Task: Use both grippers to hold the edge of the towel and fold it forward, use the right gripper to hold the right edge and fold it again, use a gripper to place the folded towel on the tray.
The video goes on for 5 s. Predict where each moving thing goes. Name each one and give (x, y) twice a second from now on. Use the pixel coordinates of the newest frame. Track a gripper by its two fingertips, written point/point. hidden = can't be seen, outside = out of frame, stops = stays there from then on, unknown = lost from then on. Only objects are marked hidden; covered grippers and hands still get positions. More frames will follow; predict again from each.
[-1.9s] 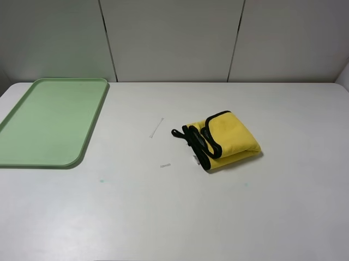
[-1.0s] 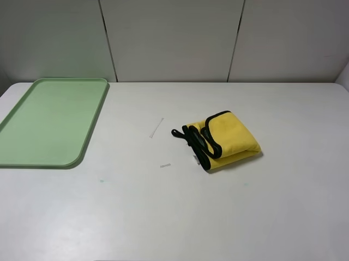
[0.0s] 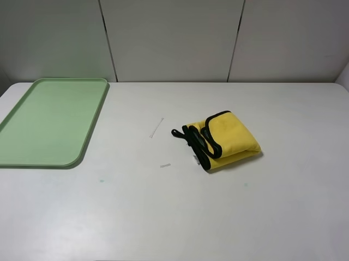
folded yellow towel with black trim: (222, 140) (222, 140) (222, 140) (222, 140) (222, 140) (222, 140) (222, 140) (222, 140) (223, 141) (221, 140) (195, 136)
black robot gripper: outside (0, 101)/(25, 94) (47, 117)/(90, 110) (99, 130)/(143, 122) (131, 137)/(172, 128) (163, 144)/(202, 133) (180, 146)/(216, 135) (186, 144)/(216, 134) (197, 142)/(207, 137) (198, 140)/(202, 138) (174, 132)/(178, 130)

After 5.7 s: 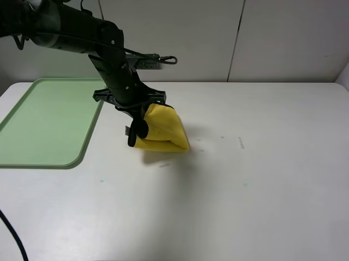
folded yellow towel with black trim: (158, 129) (124, 119) (96, 110) (75, 104) (59, 101) (59, 101) (58, 109) stops
black robot gripper: (139, 120)/(143, 118) (104, 112)/(108, 110) (76, 105)/(80, 103) (55, 98)/(59, 97) (40, 94)/(44, 92) (40, 94)/(46, 92) (16, 89)/(58, 91) (6, 83)/(46, 85) (0, 80)/(39, 82) outside outside

